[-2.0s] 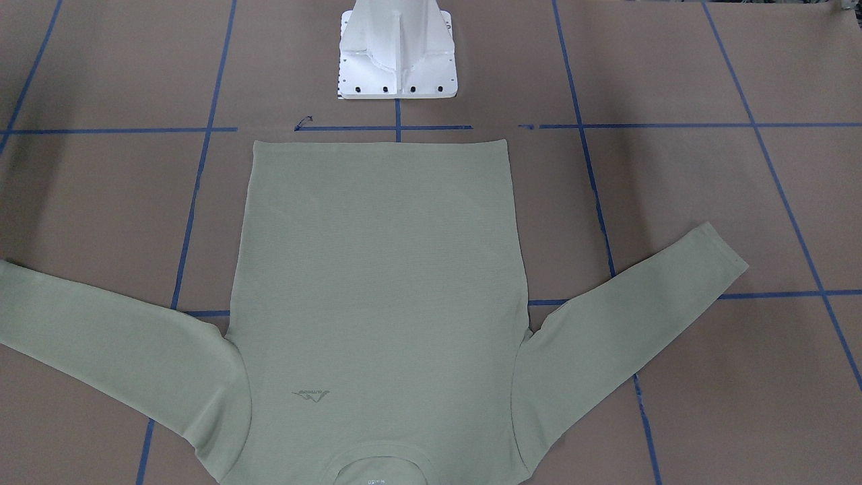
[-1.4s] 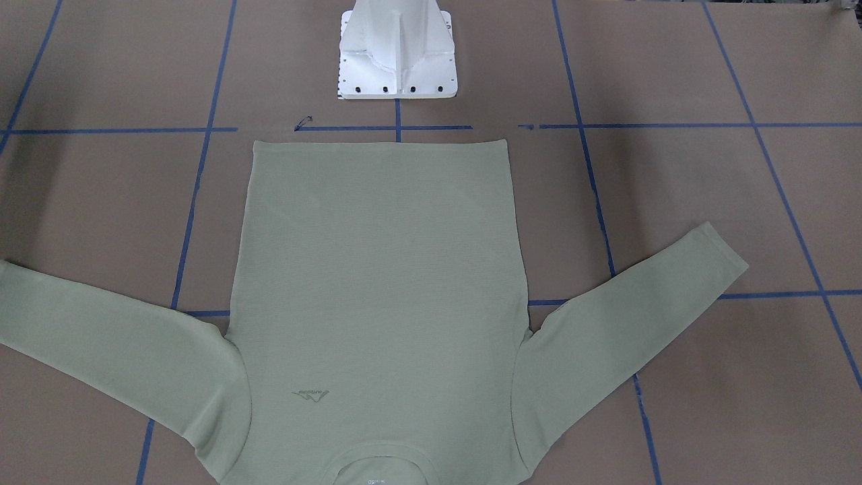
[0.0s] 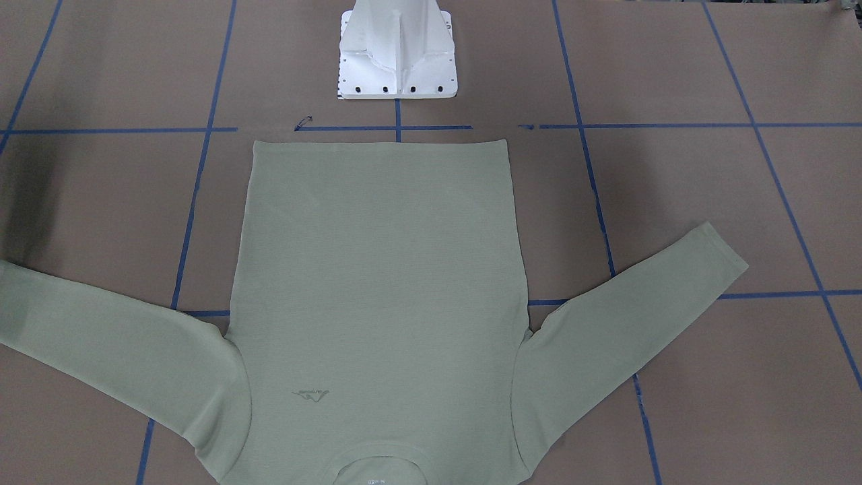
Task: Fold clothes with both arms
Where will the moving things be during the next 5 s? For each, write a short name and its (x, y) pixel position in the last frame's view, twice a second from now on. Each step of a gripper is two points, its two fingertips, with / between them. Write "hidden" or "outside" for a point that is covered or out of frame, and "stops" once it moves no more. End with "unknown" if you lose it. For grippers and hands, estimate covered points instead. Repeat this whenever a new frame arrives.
green long-sleeve shirt: (374, 329) (374, 329) (374, 329) (374, 329) (374, 329) (374, 329) (376, 329) (390, 328) (401, 327) (407, 325) (411, 325)
robot's right gripper: outside outside outside (2, 280)/outside (1, 286)/outside outside (21, 305)/(19, 306) (108, 339)/(105, 340) (276, 344)/(274, 345) (409, 336)/(406, 337) (458, 325)/(456, 326)

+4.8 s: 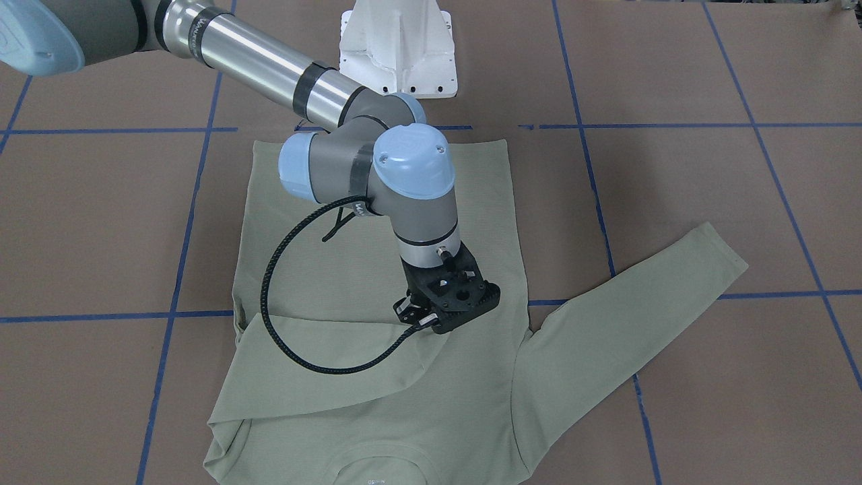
robot's left gripper: outside outside outside outside outside outside (845, 217)/(803, 219) (772, 219)/(737, 229) (750, 230)/(715, 242) (747, 237)/(712, 250) (745, 237)/(710, 250)
robot's right gripper: (446, 329)/(444, 330) (477, 316)/(475, 317) (496, 304)/(494, 305) (519, 278)/(510, 282) (549, 256)/(503, 272) (478, 249)/(425, 259) (311, 273)/(251, 281) (177, 272)/(109, 285) (141, 265)/(74, 279) stops

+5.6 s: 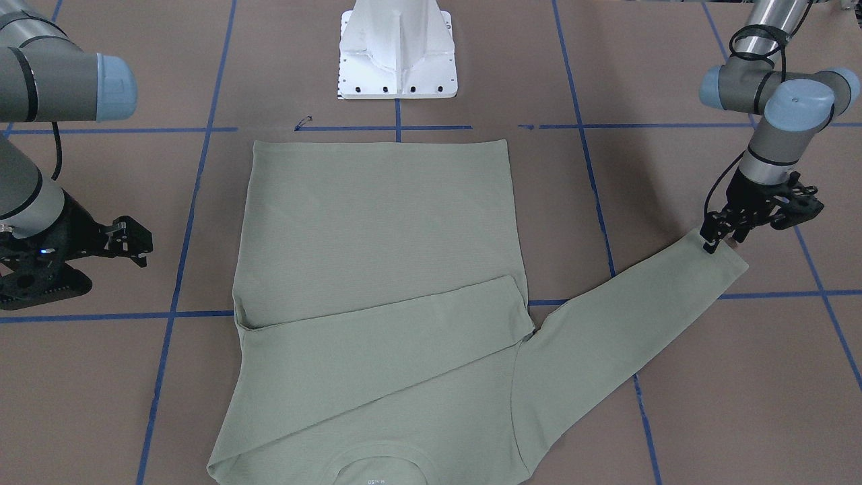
green long-sleeve shirt: (411, 325) (410, 325) (410, 326) (406, 326) (398, 325) (389, 325) (385, 324) stops
robot's left gripper: (736, 240)/(705, 251) (722, 247)/(714, 250) (712, 247)/(711, 248) (685, 273)/(683, 274) (624, 310)/(622, 311) (469, 333)/(467, 334) (340, 286)/(338, 286) (316, 280)/(314, 280) (280, 243)/(246, 252) (318, 232)/(264, 241) (411, 216)/(361, 222)
robot's right gripper: (142, 262)/(75, 277) (145, 260)/(78, 275) (142, 260)/(75, 274) (103, 251)/(35, 262) (60, 244)/outside (33, 236)/outside (34, 235)/outside (33, 235)/outside (36, 234)/outside (45, 226)/outside (140, 205)/(80, 213)

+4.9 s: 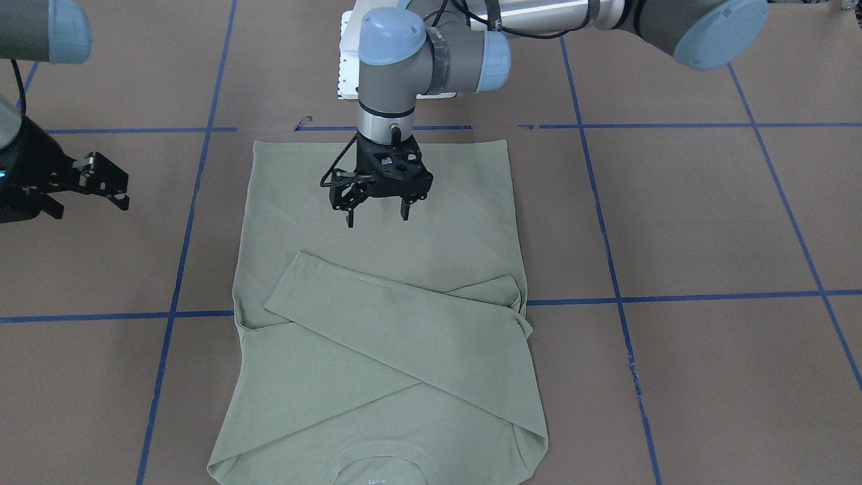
robot's left gripper: (398, 219)/(348, 225) (497, 180)/(449, 179) (530, 161)/(482, 159) (531, 159)/(483, 158) (530, 159)/(481, 157) (530, 159)/(482, 157) (532, 159)/(483, 158) (532, 160)/(484, 159) (531, 160)/(483, 159) (506, 140)/(463, 143) (517, 139)/(478, 146)
robot's right gripper: (124, 206)/(62, 214) (217, 169)/(166, 174) (268, 133)/(223, 134) (279, 133)/(236, 135) (280, 141)/(237, 142) (279, 144)/(239, 146) (275, 147)/(242, 148) (261, 148)/(260, 148) (267, 140)/(266, 141) (271, 134)/(270, 134) (272, 132)/(270, 133)

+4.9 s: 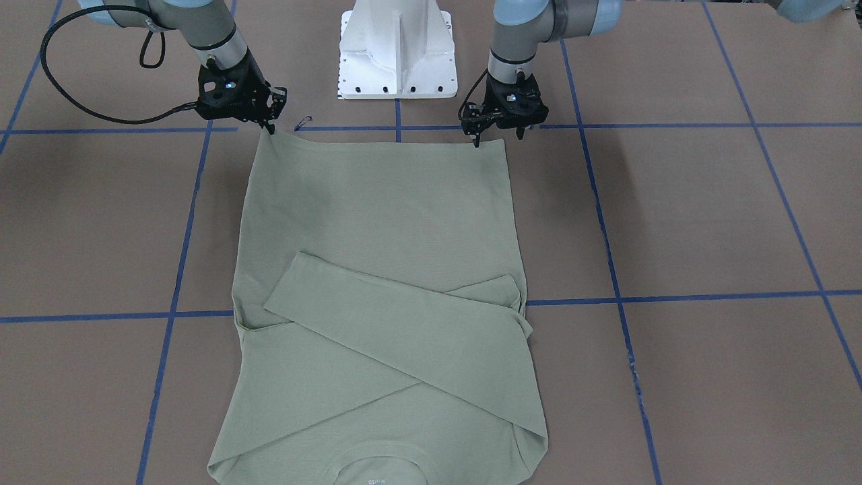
green long-sleeve shirt: (380, 322) (380, 322) (380, 322) (380, 322) (380, 322) (380, 315) (381, 304) (390, 252) (391, 242) (393, 265) (395, 293)
robot's left gripper: (516, 138)/(476, 145) (517, 142)/(480, 150) (514, 144)/(481, 150) (508, 146)/(485, 150) (497, 147)/(491, 148) (489, 139)/(488, 139) (499, 101)/(498, 101) (511, 53)/(510, 53) (509, 46)/(507, 46) (528, 97)/(527, 97) (554, 154)/(552, 154)
robot's right gripper: (272, 133)/(270, 133) (270, 133)/(269, 133) (269, 135)/(267, 135) (268, 136)/(266, 136) (267, 137)/(265, 137) (266, 133)/(264, 134) (256, 111)/(255, 112) (261, 57)/(259, 57) (262, 53)/(261, 53) (254, 117)/(252, 117) (265, 199)/(263, 199)

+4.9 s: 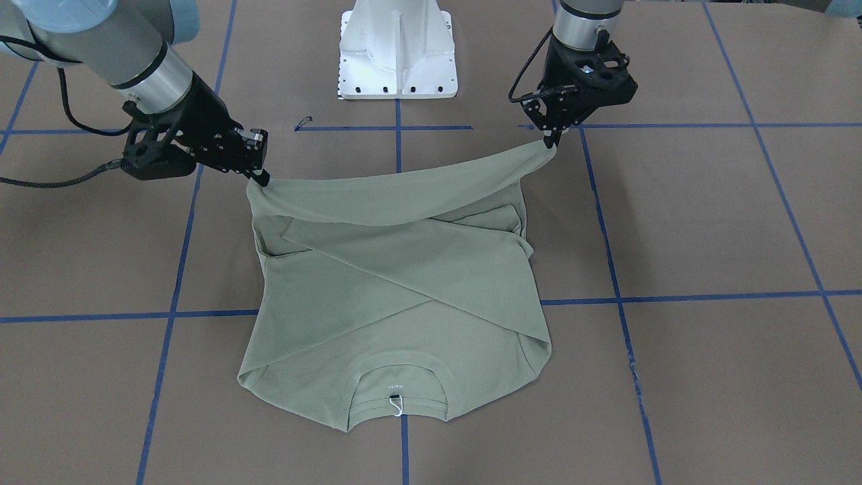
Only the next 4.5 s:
green long-sleeve shirt: (395, 291) (396, 304) (396, 309) (396, 312) stops
robot's left gripper: (551, 148)/(550, 148) (557, 208)/(556, 208) (565, 273)/(564, 273) (569, 310)/(568, 310) (569, 336)/(568, 336) (563, 345)/(562, 346) (571, 342)/(553, 349) (583, 326)/(535, 343) (570, 303)/(520, 320) (563, 291)/(513, 307)
robot's right gripper: (266, 187)/(264, 187) (261, 282)/(259, 282) (245, 340)/(243, 339) (246, 351)/(244, 351) (252, 369)/(250, 369) (257, 368)/(256, 368) (271, 370)/(241, 365) (281, 351)/(229, 346) (273, 276)/(226, 276) (271, 253)/(227, 253)

